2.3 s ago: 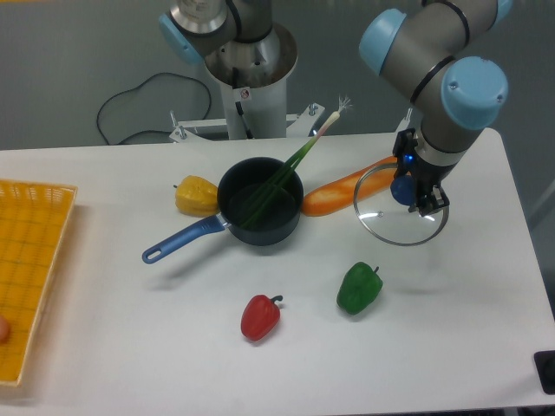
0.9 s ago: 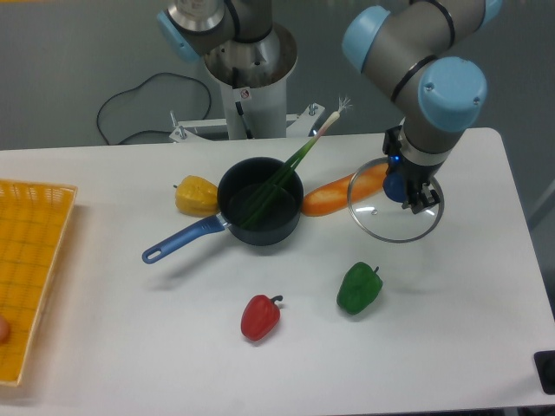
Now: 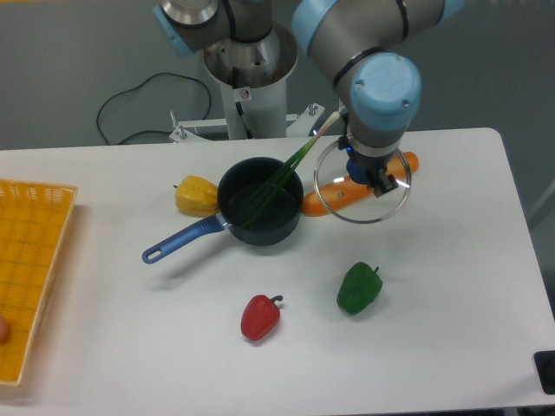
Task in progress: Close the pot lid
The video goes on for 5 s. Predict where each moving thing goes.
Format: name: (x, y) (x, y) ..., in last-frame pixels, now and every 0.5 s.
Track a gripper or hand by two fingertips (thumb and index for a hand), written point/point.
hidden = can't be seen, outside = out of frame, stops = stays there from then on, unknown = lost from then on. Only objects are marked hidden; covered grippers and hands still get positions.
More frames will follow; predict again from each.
glass lid with blue knob: (362, 180) (349, 164) (326, 163) (305, 164) (292, 166) (284, 170) (276, 175) (270, 177) (265, 175) (265, 179) (265, 182)
gripper: (368, 182)/(358, 164) (355, 162)/(345, 144) (330, 166)/(320, 148) (303, 169)/(293, 151) (289, 171)/(278, 153) (282, 173)/(272, 157) (273, 182)/(264, 165) (267, 183)/(257, 166) (262, 181)/(253, 164) (262, 183)/(253, 166) (263, 189)/(253, 171)

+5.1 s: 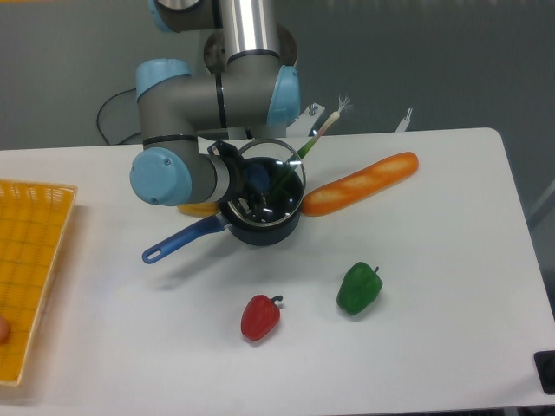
glass lid with blue knob: (265, 183) (264, 187) (263, 187) (262, 186) (266, 185) (267, 184) (266, 185) (266, 185) (266, 185) (258, 196) (244, 214)
dark saucepan with blue handle: (251, 206) (251, 207) (251, 207) (250, 207) (250, 207) (250, 207) (250, 207) (250, 207) (250, 207) (242, 219) (229, 239)
green onion: (289, 169) (290, 170) (289, 169) (287, 167) (289, 166) (290, 166) (290, 166) (290, 166) (290, 166) (281, 175) (265, 189)
human hand: outside outside outside outside outside outside outside outside outside (171, 281)/(159, 254) (164, 296)/(155, 277)
gripper: (263, 189)/(253, 172) (260, 194)/(251, 177) (257, 195)/(248, 177) (258, 196)/(246, 174) (260, 197)/(246, 170) (261, 198)/(246, 168) (266, 205)/(245, 166) (316, 209)/(289, 170) (402, 202)/(369, 164) (440, 186)/(409, 148) (462, 142)/(434, 105)

